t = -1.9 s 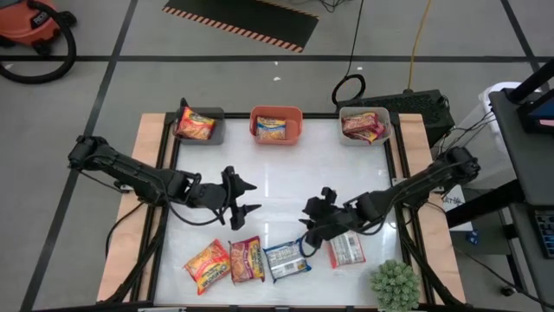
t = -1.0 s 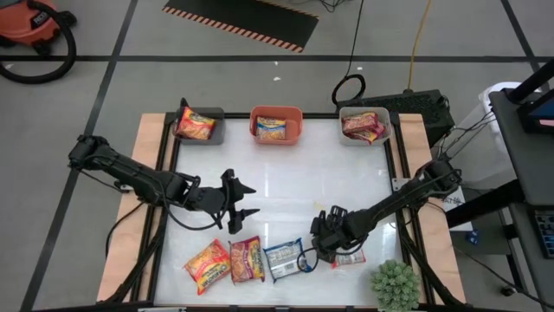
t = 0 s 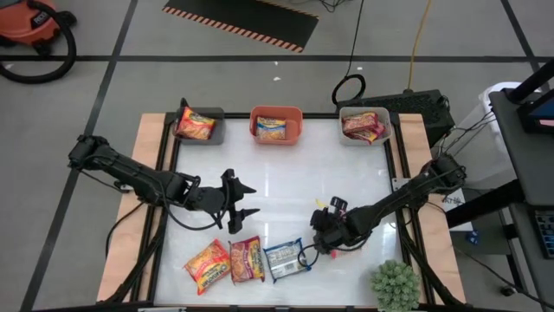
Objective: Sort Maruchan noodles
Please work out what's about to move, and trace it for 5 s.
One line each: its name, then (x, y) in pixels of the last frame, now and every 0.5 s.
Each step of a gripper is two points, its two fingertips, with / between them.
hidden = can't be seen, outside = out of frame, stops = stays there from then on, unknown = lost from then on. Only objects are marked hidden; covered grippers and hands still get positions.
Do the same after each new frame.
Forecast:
orange ramen packet: (344, 240) (324, 230) (305, 219) (294, 210) (295, 203) (296, 196) (295, 198) (294, 202) (294, 205) (294, 208) (294, 210)
robot's left gripper: (256, 192)/(259, 210) (257, 192)/(260, 210) (267, 199)/(269, 217) (273, 196)/(275, 214) (288, 191)/(287, 208) (303, 206)/(296, 220) (304, 213)/(293, 226) (305, 210)/(294, 223) (302, 215)/(289, 229) (304, 212)/(291, 226) (302, 208)/(290, 221)
robot's right gripper: (319, 222)/(319, 222) (298, 204)/(298, 204) (293, 204)/(293, 204) (286, 202)/(286, 202) (288, 184)/(288, 184) (292, 188)/(292, 188) (292, 191)/(292, 191) (293, 198)/(293, 198) (294, 201)/(294, 201) stops

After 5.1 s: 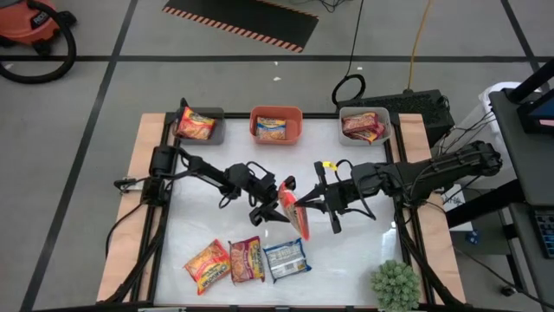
orange ramen packet: (293, 211) (293, 211) (296, 198) (296, 192) (297, 185) (289, 168) (259, 131) (229, 112) (212, 111) (206, 107) (203, 109)
robot's left gripper: (301, 210)/(289, 223) (298, 213)/(292, 219) (301, 199)/(295, 205) (302, 197)/(298, 202) (302, 188)/(298, 192) (295, 170)/(293, 175) (260, 133)/(262, 139) (230, 112)/(234, 116) (210, 112)/(216, 115) (204, 108)/(210, 109) (195, 113)/(202, 114)
robot's right gripper: (295, 203)/(295, 203) (295, 203)/(295, 203) (294, 188)/(294, 187) (299, 184)/(299, 174) (308, 182)/(308, 171) (312, 180)/(313, 170) (317, 181)/(318, 171) stops

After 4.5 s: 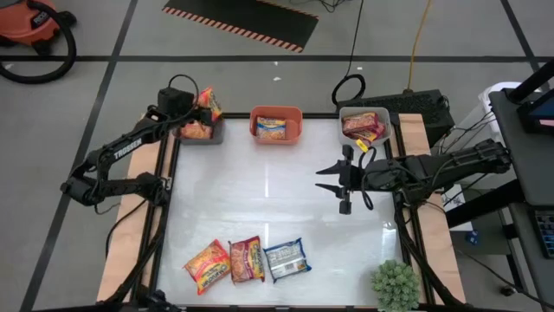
orange ramen packet: (206, 107) (203, 109) (200, 111) (199, 114) (199, 118) (203, 122) (213, 127) (212, 124) (199, 119) (185, 117) (182, 118)
robot's left gripper: (204, 108)/(210, 109) (195, 113)/(202, 114) (194, 115)/(201, 116) (193, 116)/(202, 117) (191, 110)/(204, 113) (197, 104)/(211, 110) (221, 124)/(230, 134) (230, 140)/(237, 152) (204, 116)/(217, 124) (174, 114)/(188, 119) (153, 118)/(167, 121)

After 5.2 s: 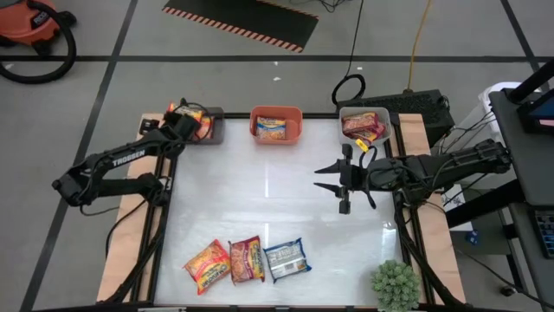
orange ramen packet: (183, 118) (183, 118) (183, 119) (188, 120) (197, 123) stops
robot's left gripper: (156, 121)/(170, 125) (164, 124)/(178, 128) (174, 124)/(180, 126) (172, 123)/(177, 125) (191, 128)/(196, 130) (190, 124)/(195, 127) (207, 139)/(212, 143) (218, 162)/(222, 166) (232, 190)/(234, 195) (235, 224)/(235, 231) (234, 247)/(233, 256)
robot's right gripper: (314, 182)/(315, 172) (314, 182)/(315, 172) (313, 181)/(314, 171) (313, 181)/(314, 171) (313, 181)/(314, 171) (313, 181)/(314, 171) (292, 187)/(293, 177) (272, 220)/(272, 210) (264, 254)/(263, 243) (274, 259)/(271, 249) (274, 257)/(270, 248)

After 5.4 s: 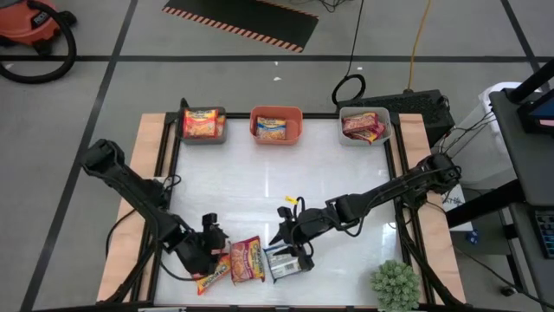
dark red ramen packet: (247, 260) (247, 260) (248, 259) (248, 256) (245, 226) (248, 227) (251, 230) (253, 235) (253, 238) (250, 239) (249, 242)
robot's left gripper: (229, 238)/(228, 254) (234, 240)/(232, 256) (237, 244)/(235, 253) (240, 240)/(240, 240) (241, 223)/(241, 223) (244, 222)/(244, 222) (248, 224)/(248, 224) (249, 227)/(249, 227) (249, 231)/(249, 231) stops
robot's right gripper: (273, 254)/(270, 245) (273, 254)/(270, 245) (273, 254)/(270, 245) (273, 254)/(270, 245) (272, 247)/(270, 238) (273, 245)/(273, 233) (272, 250)/(272, 234) (265, 245)/(266, 227) (265, 240)/(266, 222) (257, 246)/(258, 227) (255, 247)/(255, 231)

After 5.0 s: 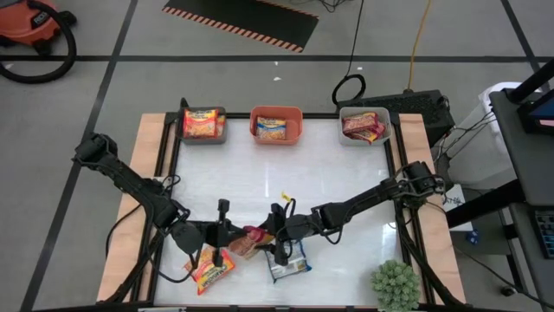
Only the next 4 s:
dark red ramen packet: (249, 242) (250, 243) (251, 235) (249, 211) (261, 178) (284, 142) (325, 120) (355, 108) (360, 112)
robot's left gripper: (250, 233)/(250, 233) (255, 231)/(255, 231) (256, 230)/(256, 231) (248, 193)/(252, 207) (238, 166)/(243, 179) (238, 155)/(243, 167) (241, 157)/(246, 170) (243, 159)/(247, 172) (242, 161)/(247, 174)
robot's right gripper: (255, 247)/(255, 231) (255, 249)/(254, 237) (254, 241)/(254, 233) (256, 215)/(256, 208) (269, 185)/(270, 178) (290, 152)/(292, 146) (327, 124)/(332, 120) (355, 115)/(360, 113) (357, 117)/(364, 117)

